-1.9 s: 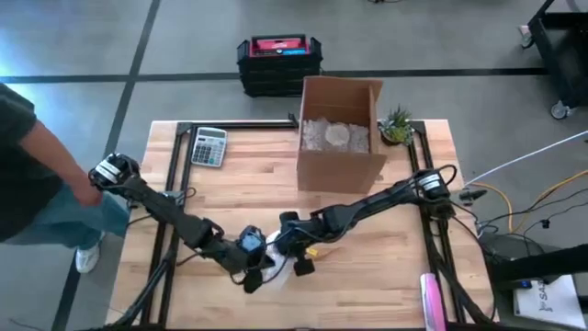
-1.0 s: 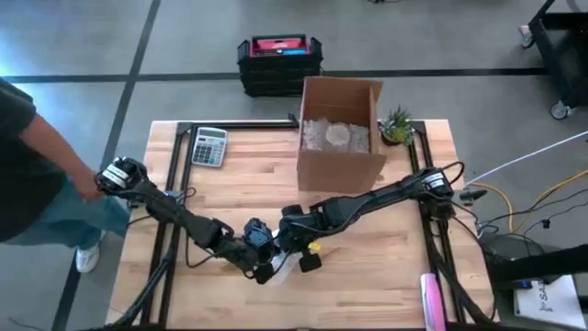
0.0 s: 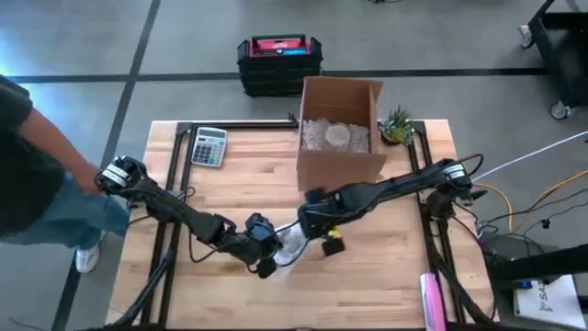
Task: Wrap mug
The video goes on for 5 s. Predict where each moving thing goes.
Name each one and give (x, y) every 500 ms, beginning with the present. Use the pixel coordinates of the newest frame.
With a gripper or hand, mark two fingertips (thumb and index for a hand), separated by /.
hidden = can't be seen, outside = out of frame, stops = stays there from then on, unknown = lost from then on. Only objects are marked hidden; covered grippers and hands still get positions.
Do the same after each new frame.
right gripper: (300, 241)/(291, 224) (294, 244)/(287, 229) (284, 248)/(280, 238) (280, 249)/(278, 242) (279, 246)/(277, 241) (279, 246)/(278, 241) (286, 252)/(283, 243) (287, 257)/(283, 243) (285, 255)/(281, 240) (293, 252)/(290, 245) (290, 256)/(288, 249)
human hand: (104, 185)/(98, 195) (102, 187)/(97, 197) (103, 188)/(97, 199) (101, 190)/(95, 201) (99, 187)/(94, 199) (101, 184)/(96, 195) (101, 184)/(96, 195) (101, 178)/(96, 188) (45, 222)/(31, 233) outside outside

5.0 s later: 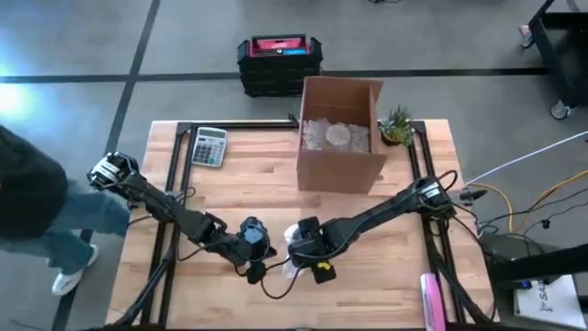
bubble wrap bundle: (297, 251) (296, 241) (314, 118) (320, 128) (325, 138) stops
left gripper: (277, 255)/(277, 251) (275, 257)/(276, 254) (275, 257)/(276, 254) (275, 257)/(276, 254) (275, 257)/(276, 254) (274, 239)/(275, 235) (272, 223)/(272, 219) (260, 214)/(261, 211) (249, 206)/(249, 203) (242, 200)/(242, 197) (240, 200)/(240, 197)
right gripper: (290, 256)/(288, 249) (294, 246)/(292, 239) (316, 128)/(314, 120) (321, 134)/(318, 125) (326, 141)/(322, 131) (337, 154)/(335, 142) (347, 168)/(346, 154) (352, 182)/(351, 172) (356, 197)/(356, 191) (360, 205)/(360, 201) (363, 201)/(363, 198)

